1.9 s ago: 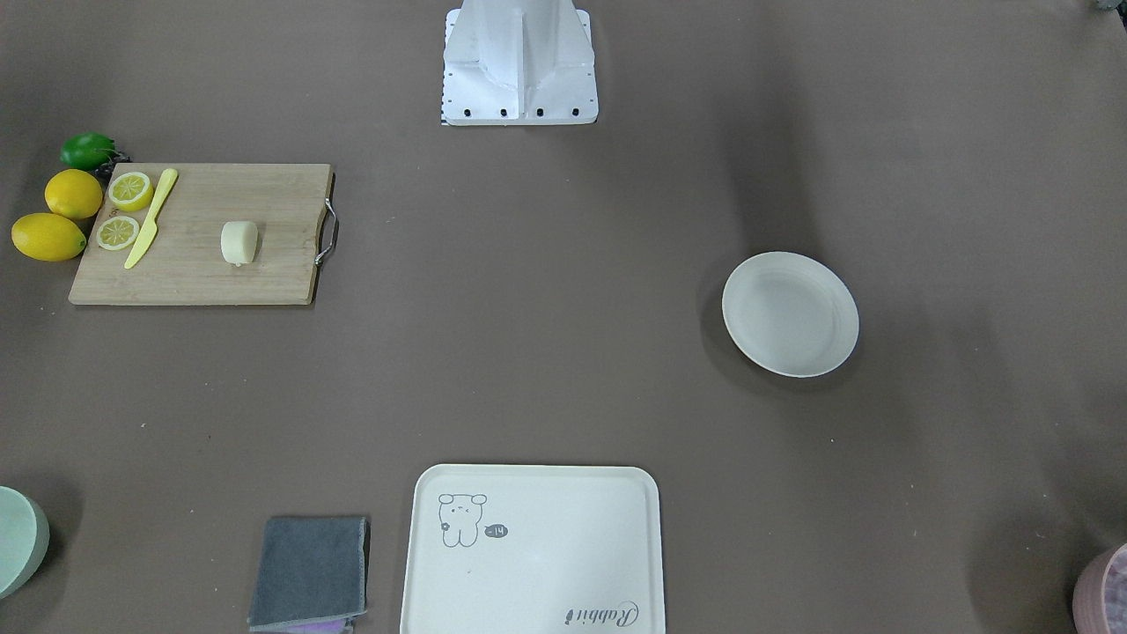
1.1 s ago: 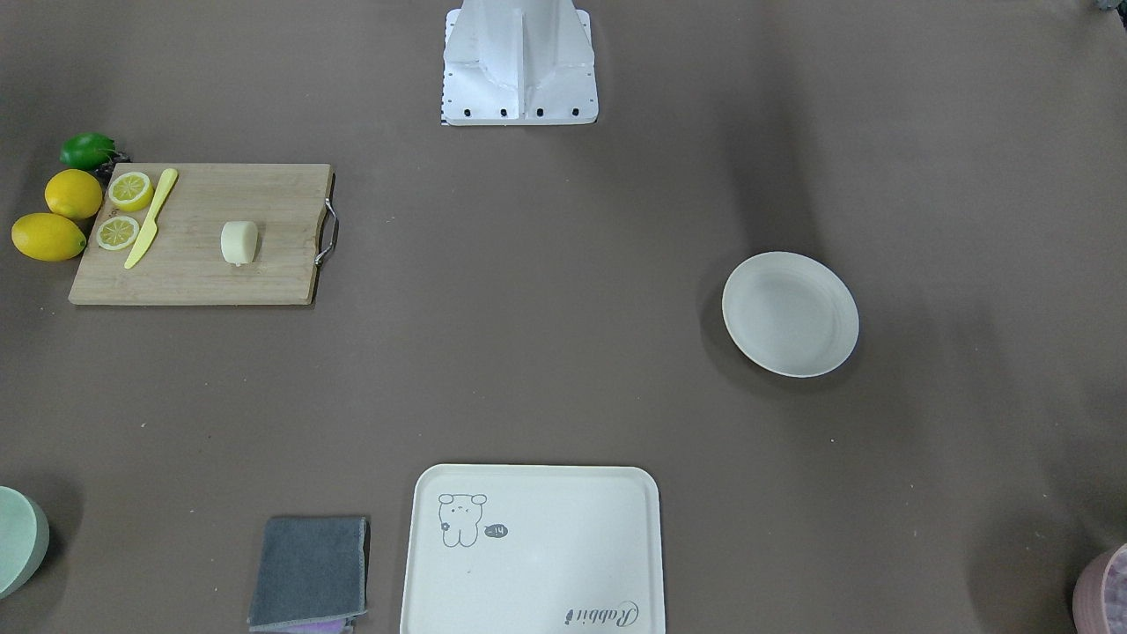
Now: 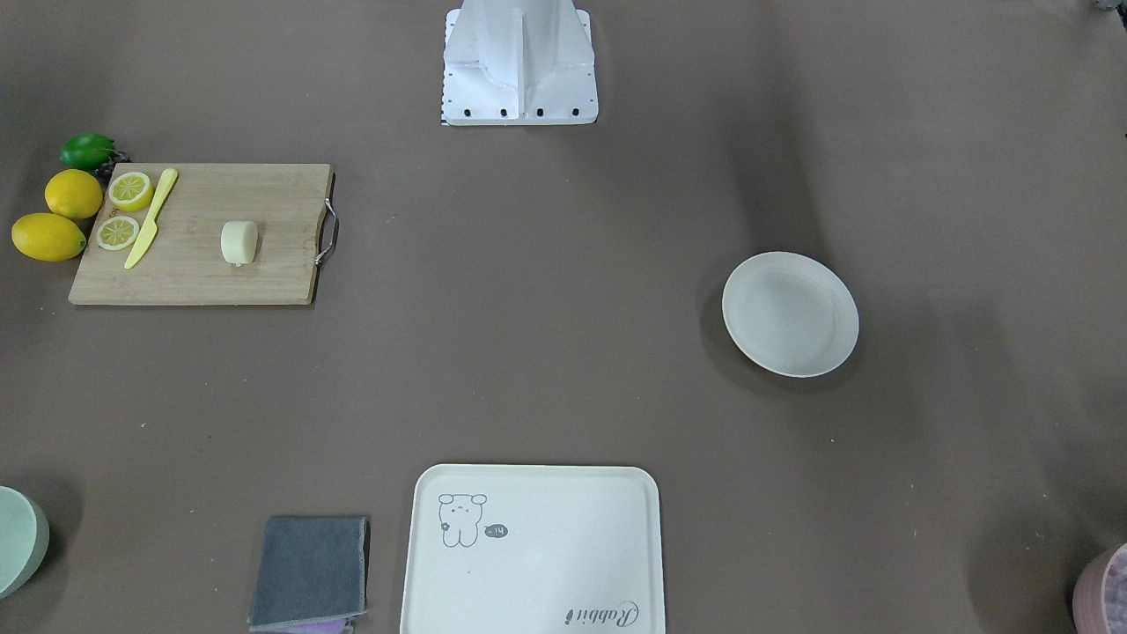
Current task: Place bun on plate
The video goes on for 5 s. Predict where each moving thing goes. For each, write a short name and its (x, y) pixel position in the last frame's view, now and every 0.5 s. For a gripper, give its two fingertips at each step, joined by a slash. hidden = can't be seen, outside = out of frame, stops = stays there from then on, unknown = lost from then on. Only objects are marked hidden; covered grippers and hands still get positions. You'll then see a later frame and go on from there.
round white plate: (791, 313) (791, 313) (791, 313) (791, 313) (791, 313) (791, 313) (791, 313) (791, 313) (703, 295) (601, 275) (547, 273)
robot's left gripper: outside outside outside/(1124, 144) outside/(1101, 158) (1039, 253)/(979, 239) (920, 294)/(869, 279) (884, 312)/(840, 300) (858, 315)/(833, 308) (821, 305)/(818, 305) (684, 281)/(681, 281) (594, 267)/(591, 266)

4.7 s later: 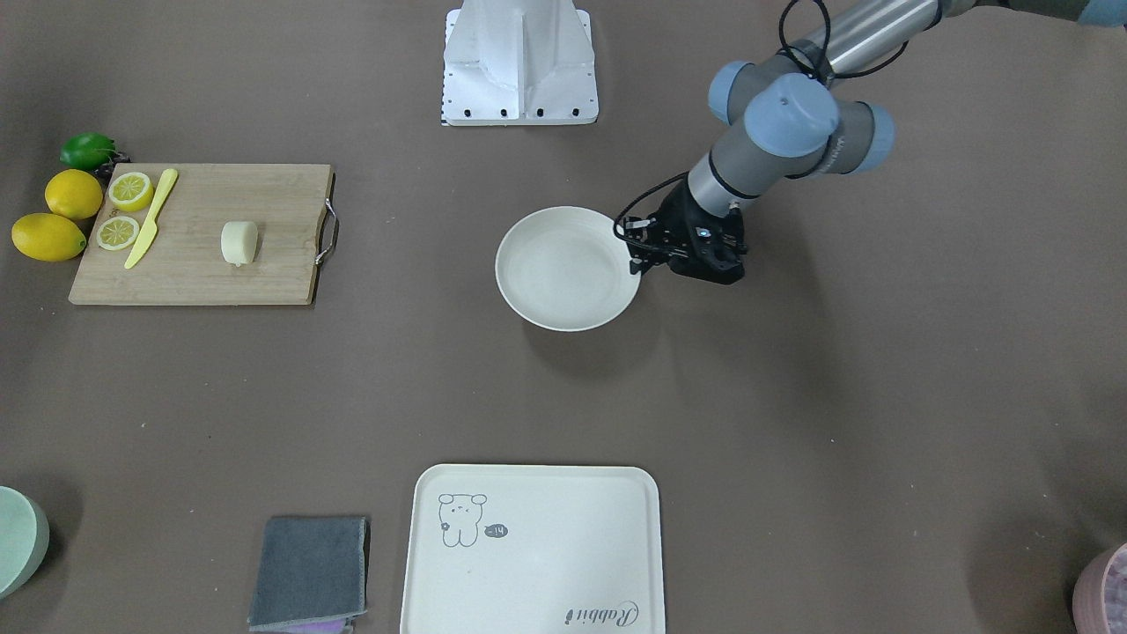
round white plate: (567, 268) (537, 275) (509, 282) stops
small white bun: (239, 243) (239, 243) (239, 243) (239, 243) (239, 243) (242, 244) (311, 250) (398, 256) (460, 263) (504, 271) (507, 271)
robot's left gripper: (639, 270)/(636, 270) (583, 273)/(580, 273) (575, 281)/(573, 281) (582, 284)/(561, 280) (600, 285)/(545, 274) (600, 285)/(545, 274) (601, 283)/(545, 271) (691, 280)/(636, 268) (822, 262)/(766, 249) (844, 263)/(787, 250) (843, 262)/(786, 248)
robot's right gripper: outside (21, 224)/outside (194, 234)/(128, 243) (265, 238)/(204, 242) (272, 244)/(217, 247) (263, 247)/(234, 249) (279, 244)/(260, 246) (384, 251)/(362, 253) (507, 275)/(485, 277) (523, 277)/(501, 279) (521, 277)/(492, 279)

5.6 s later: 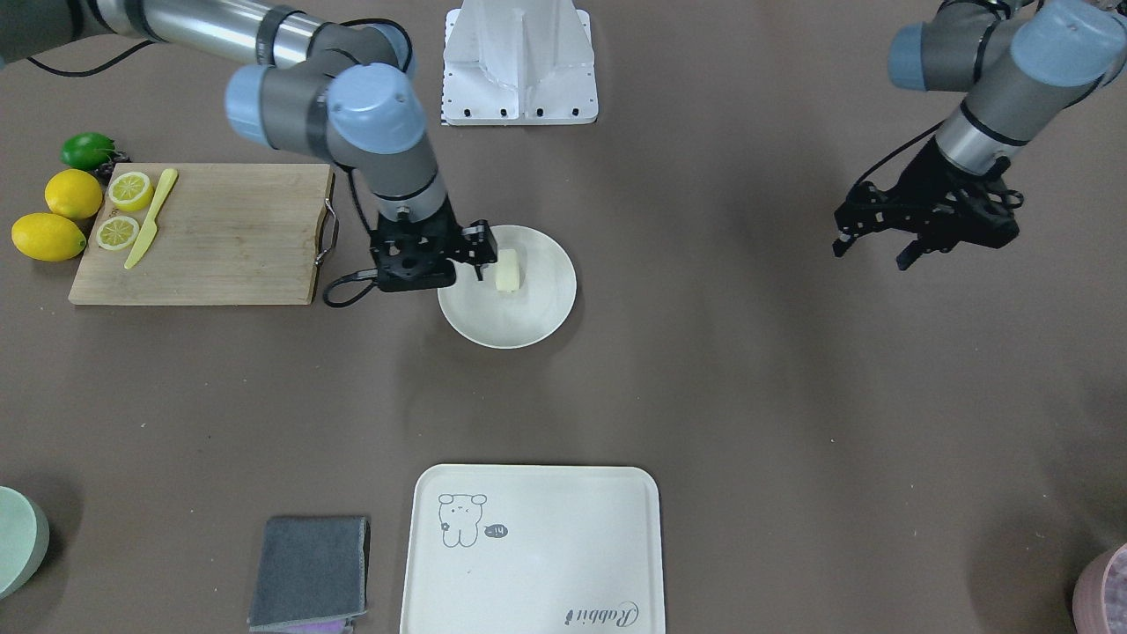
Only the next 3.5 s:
robot's left gripper: (897, 266)/(838, 253) (1087, 235)/(1022, 220) outside/(1087, 192) outside/(1093, 191) outside/(1100, 190) outside/(1110, 179) stops
robot's right gripper: (480, 279)/(418, 284) (203, 306)/(128, 324) outside outside outside outside stops

